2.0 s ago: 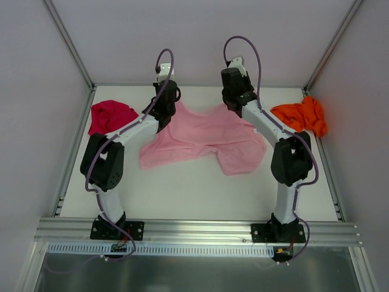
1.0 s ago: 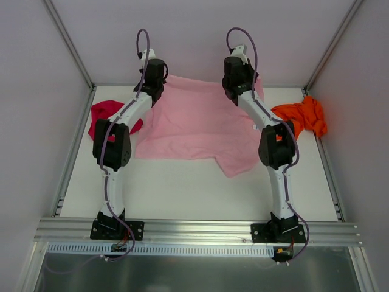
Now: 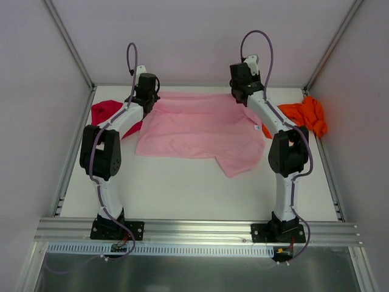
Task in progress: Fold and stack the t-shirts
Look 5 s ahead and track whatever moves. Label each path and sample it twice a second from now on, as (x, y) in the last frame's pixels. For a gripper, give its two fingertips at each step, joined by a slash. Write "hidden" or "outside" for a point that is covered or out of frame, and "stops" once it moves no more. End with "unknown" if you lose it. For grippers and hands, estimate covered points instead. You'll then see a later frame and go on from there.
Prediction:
pink t-shirt: (203, 129) (203, 136) stops
left gripper: (154, 96)/(156, 96) (160, 104)/(163, 104) (159, 115)/(161, 115) (157, 125)/(160, 125) (152, 129)/(158, 129) (137, 127)/(154, 126) (139, 140)/(155, 139) (140, 146)/(153, 145) (140, 150)/(150, 150) (136, 148)/(148, 146) (134, 147)/(147, 145)
right gripper: (249, 95)/(251, 95) (244, 106)/(246, 106) (246, 114)/(249, 114) (248, 121)/(250, 121) (241, 129)/(251, 128) (235, 135)/(252, 132) (237, 144)/(258, 139) (236, 150)/(258, 144) (235, 155)/(257, 149) (237, 152)/(261, 147) (238, 150)/(263, 145)

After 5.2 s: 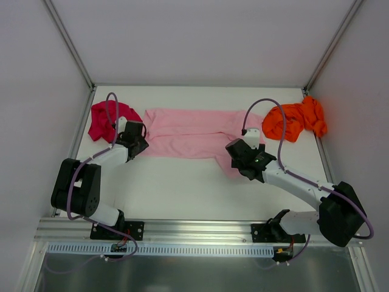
left gripper: (135, 148)/(147, 145) (136, 152)/(147, 150) (142, 153)/(145, 153) (146, 153)/(148, 153) (145, 153)/(148, 153) (144, 153)/(147, 153) (145, 153)/(148, 153) (146, 152)/(148, 152) (146, 150)/(148, 150) (146, 150)/(148, 149) (152, 144)/(155, 144)
right gripper: (238, 150)/(263, 145) (237, 150)/(261, 145) (237, 150)/(261, 145) (235, 152)/(258, 147) (237, 159)/(253, 156) (239, 164)/(248, 163) (238, 162)/(243, 162) (239, 157)/(241, 157) (241, 149)/(244, 149) (247, 147)/(249, 147) (242, 138)/(244, 138)

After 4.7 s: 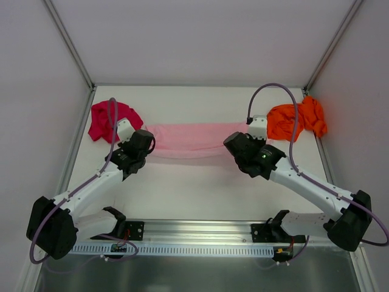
left gripper: (145, 150)/(148, 150) (156, 141)/(158, 141) (160, 132)/(163, 132) (159, 130)/(161, 130) (159, 127)/(163, 127) (156, 127)/(165, 128) (153, 132)/(165, 133) (154, 138)/(167, 139) (156, 135)/(175, 135) (157, 128)/(185, 126) (160, 127)/(191, 124)
right gripper: (249, 148)/(251, 148) (238, 133)/(240, 133) (236, 126)/(239, 126) (236, 123)/(238, 123) (234, 122)/(240, 121) (234, 124)/(244, 123) (234, 127)/(247, 126) (234, 130)/(250, 127) (233, 131)/(249, 128) (232, 130)/(246, 128) (233, 129)/(245, 127)

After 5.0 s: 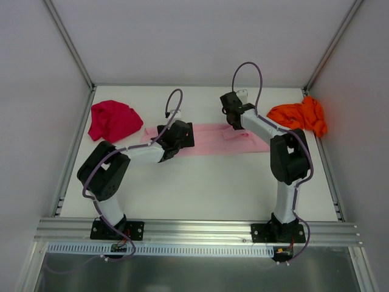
left gripper: (160, 127)/(191, 123) (161, 130)/(191, 127) (169, 133)/(185, 132) (170, 133)/(184, 134) (162, 131)/(187, 133) (159, 130)/(185, 134) (157, 127)/(183, 129) (162, 121)/(187, 125) (165, 119)/(188, 121) (164, 125)/(182, 120) (163, 124)/(178, 121)
right gripper: (233, 128)/(245, 127) (235, 135)/(246, 134) (237, 139)/(247, 138) (237, 140)/(248, 139) (236, 142)/(247, 140) (234, 146)/(245, 144) (228, 153)/(239, 150) (222, 159)/(232, 155) (221, 155)/(231, 152) (234, 129)/(244, 128) (241, 136)/(251, 135)

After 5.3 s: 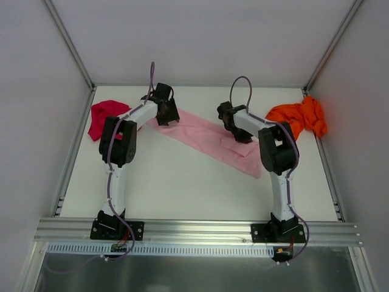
pink t-shirt: (207, 141) (201, 145) (198, 150) (196, 152) (194, 153) (193, 150) (194, 147) (199, 144) stops
left gripper: (161, 124)/(177, 120) (160, 120)/(176, 117) (162, 94)/(183, 91) (158, 91)/(182, 88) (155, 90)/(182, 88) (159, 104)/(185, 102) (164, 111)/(189, 108) (172, 104)/(196, 102) (173, 104)/(198, 103) (164, 107)/(189, 106) (158, 108)/(184, 106)
right gripper: (240, 141)/(250, 141) (226, 157)/(237, 154) (215, 166)/(225, 163) (212, 169)/(223, 165) (210, 170)/(221, 166) (210, 170)/(221, 166) (210, 171)/(220, 167) (207, 173)/(218, 169) (203, 175)/(213, 172) (200, 174)/(210, 172) (214, 158)/(229, 157)

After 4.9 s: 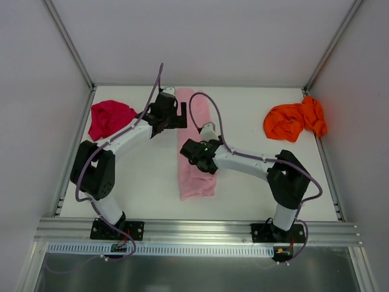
pink t-shirt: (196, 144) (196, 144) (196, 144) (200, 148) (191, 154) (187, 154) stops
left gripper: (157, 104)/(184, 103) (160, 118)/(187, 117) (179, 132)/(204, 132) (186, 137)/(211, 140) (178, 142)/(205, 144) (175, 142)/(205, 148) (166, 144)/(198, 147) (146, 166)/(178, 165) (150, 176)/(180, 176) (151, 177)/(177, 176) (154, 180)/(174, 178)
right gripper: (205, 171)/(216, 169) (242, 119)/(270, 118) (238, 118)/(265, 116) (239, 117)/(267, 115) (241, 116)/(269, 114) (240, 117)/(268, 116) (237, 118)/(264, 116) (232, 120)/(259, 118) (227, 120)/(254, 117) stops

